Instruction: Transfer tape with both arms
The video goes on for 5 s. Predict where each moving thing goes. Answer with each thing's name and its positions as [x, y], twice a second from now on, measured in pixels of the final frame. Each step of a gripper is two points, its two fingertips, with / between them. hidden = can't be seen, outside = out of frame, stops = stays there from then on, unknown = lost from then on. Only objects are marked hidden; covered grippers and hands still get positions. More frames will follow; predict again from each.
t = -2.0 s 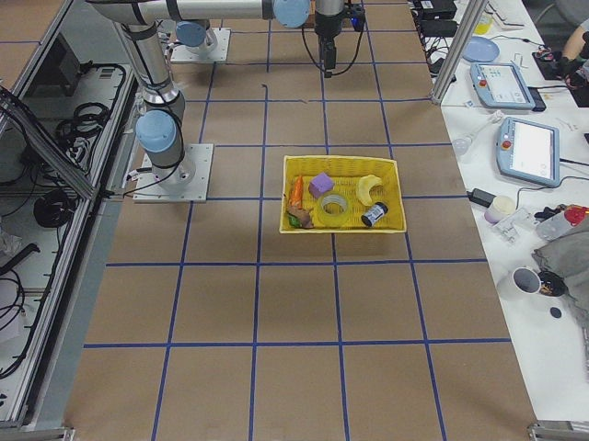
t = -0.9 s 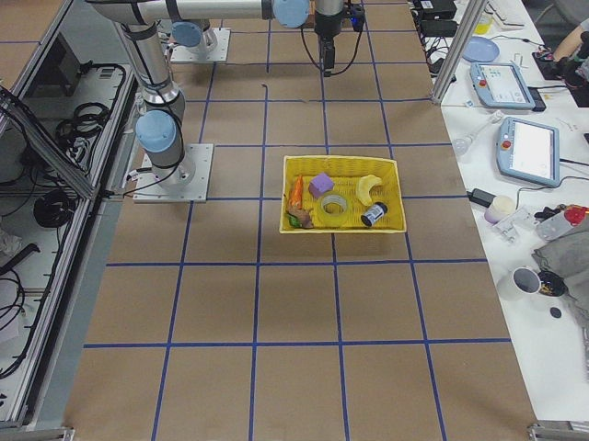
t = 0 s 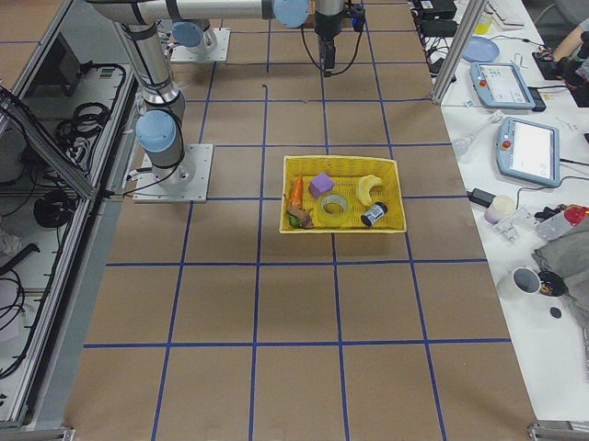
yellow tape roll: [333, 209] [333, 209] [333, 209] [333, 209] [333, 209] [333, 209] [333, 209] [333, 209] [336, 205] [341, 198] [347, 181]
left gripper: [329, 77]/[329, 73] [329, 77]/[329, 73] [329, 77]/[329, 73] [329, 78]/[329, 73] [333, 89]/[333, 84] [346, 122]/[348, 117] [345, 159]/[349, 155] [342, 195]/[349, 193] [344, 206]/[351, 206] [348, 203]/[353, 204] [354, 188]/[358, 190]

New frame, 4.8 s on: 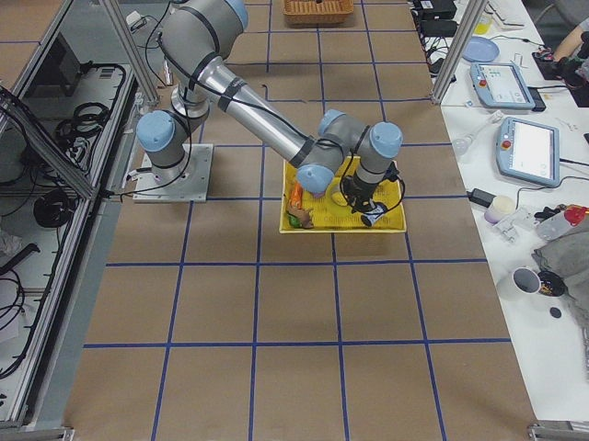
yellow tape roll: [344, 193] [352, 160] [360, 127] [364, 106] [363, 102] [362, 98] stops
left gripper: [351, 200]/[355, 203] [359, 165]/[363, 168] [367, 130]/[370, 133] [371, 108]/[375, 111] [371, 102]/[375, 104] [371, 95]/[376, 97] [368, 83]/[373, 82] [355, 65]/[360, 62] [326, 79]/[328, 75] [324, 77]/[324, 73] [328, 72]/[328, 67]

